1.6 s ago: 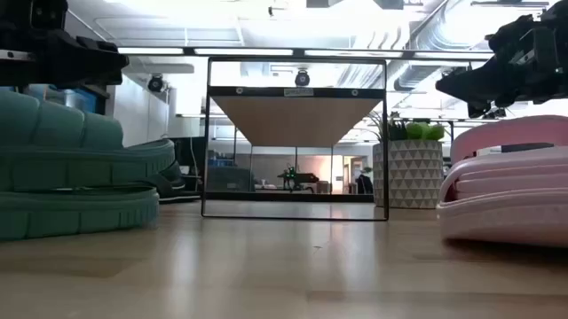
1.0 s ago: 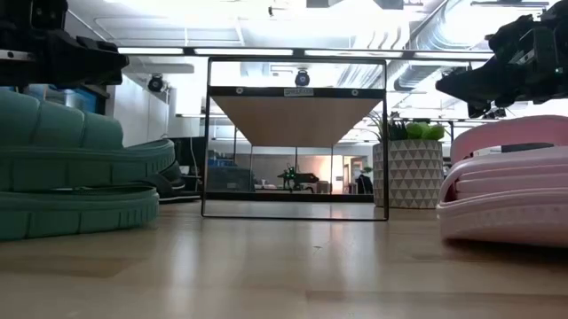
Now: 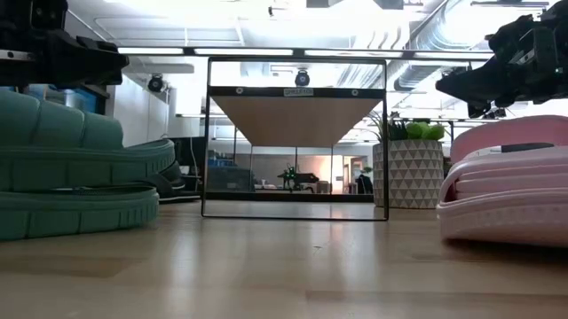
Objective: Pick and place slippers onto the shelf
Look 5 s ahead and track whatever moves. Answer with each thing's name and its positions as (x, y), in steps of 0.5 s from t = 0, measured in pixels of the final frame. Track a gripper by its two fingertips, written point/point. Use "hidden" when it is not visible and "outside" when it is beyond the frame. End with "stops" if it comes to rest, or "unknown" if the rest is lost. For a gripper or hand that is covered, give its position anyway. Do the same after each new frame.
robot's left gripper: (128, 60)/(128, 60) (128, 60)/(128, 60) (128, 60)/(128, 60) (128, 60)/(128, 60) (137, 63)/(137, 63) (139, 65)/(139, 64) (139, 65)/(139, 64) (139, 65)/(139, 65) (139, 64)/(139, 64) (137, 64)/(137, 63) (133, 62)/(133, 62)
robot's right gripper: (437, 87)/(437, 87) (437, 87)/(437, 87) (437, 87)/(437, 87) (437, 85)/(437, 85) (436, 83)/(436, 83) (435, 83)/(435, 83) (447, 43)/(447, 43) (431, 14)/(431, 14) outside outside (499, 34)/(499, 34)

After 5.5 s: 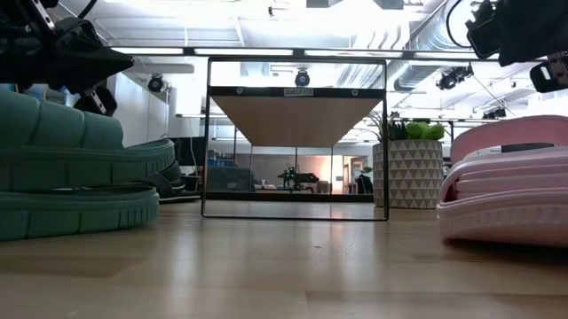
robot's right gripper: (506, 62)/(506, 62) (534, 31)/(534, 31) (524, 39)/(524, 39) (498, 48)/(498, 48) (498, 36)/(501, 39) (489, 36)/(494, 44) (504, 51)/(509, 63) (525, 91)/(532, 111) (519, 111)/(526, 133) (518, 120)/(526, 142) (513, 137)/(522, 158)

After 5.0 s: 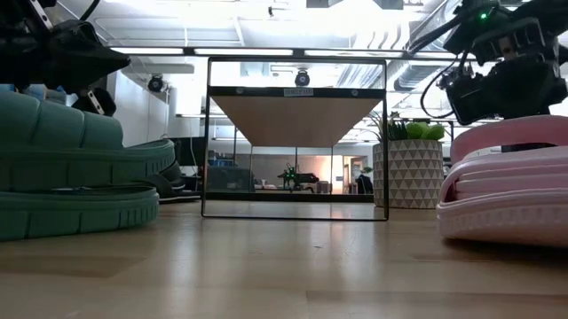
pair of pink slippers: (519, 183) (519, 185) (519, 186) (522, 186) (529, 182) (527, 155) (523, 122) (484, 71) (463, 27) (416, 7) (387, 2)
robot's right gripper: (513, 137)/(522, 158) (511, 121)/(519, 147) (528, 136)/(529, 142) (526, 141)/(526, 141) (540, 129)/(540, 129) (527, 97)/(527, 97) (526, 50)/(526, 50) (502, 11)/(502, 11) outside outside outside

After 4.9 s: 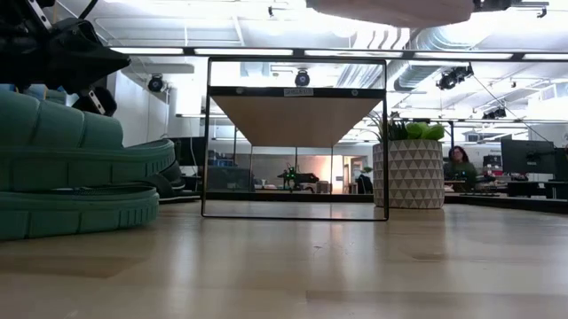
pair of pink slippers: (392, 3) (367, 2) (343, 7) (320, 12) (306, 32) (304, 63) (306, 77) (311, 86) (311, 90) (304, 99) (308, 103)
robot's right gripper: outside outside outside outside outside (332, 31)/(332, 31) (322, 45)/(322, 45) (323, 53)/(323, 53) (325, 61)/(325, 61) (322, 75)/(322, 75) (326, 78)/(326, 78)

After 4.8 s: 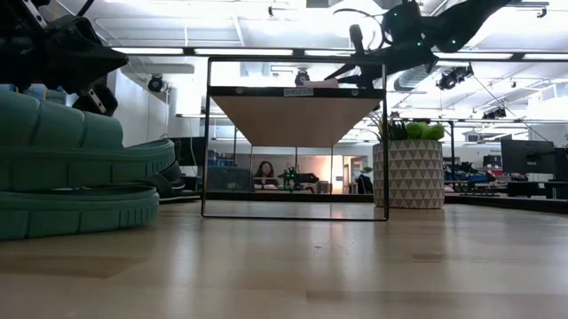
robot's left gripper: (127, 60)/(127, 60) (128, 60)/(128, 60) (128, 61)/(128, 60) (128, 61)/(128, 60) (128, 61)/(128, 60) (128, 60)/(128, 60) (128, 61)/(128, 60) (128, 61)/(128, 60) (138, 64)/(138, 64) (155, 93)/(155, 93) (179, 63)/(179, 63)
robot's right gripper: (325, 77)/(325, 77) (326, 81)/(326, 81) (325, 85)/(325, 85) (325, 84)/(326, 87) (325, 83)/(327, 90) (325, 83)/(328, 90) (332, 79)/(334, 86) (330, 72)/(331, 79) (326, 76)/(328, 83) stops

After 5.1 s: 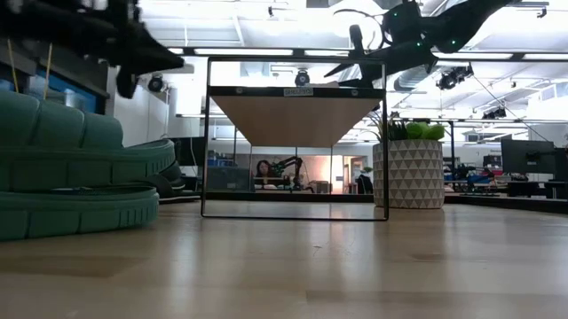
robot's left gripper: (188, 66)/(188, 66) (222, 98)/(222, 98) (235, 105)/(236, 103) (238, 112)/(241, 104) (239, 117)/(242, 110) (236, 116)/(239, 108) (231, 120)/(235, 112) (235, 119)/(238, 112) (236, 117)/(239, 110) (244, 115)/(247, 108) (245, 112)/(246, 112)

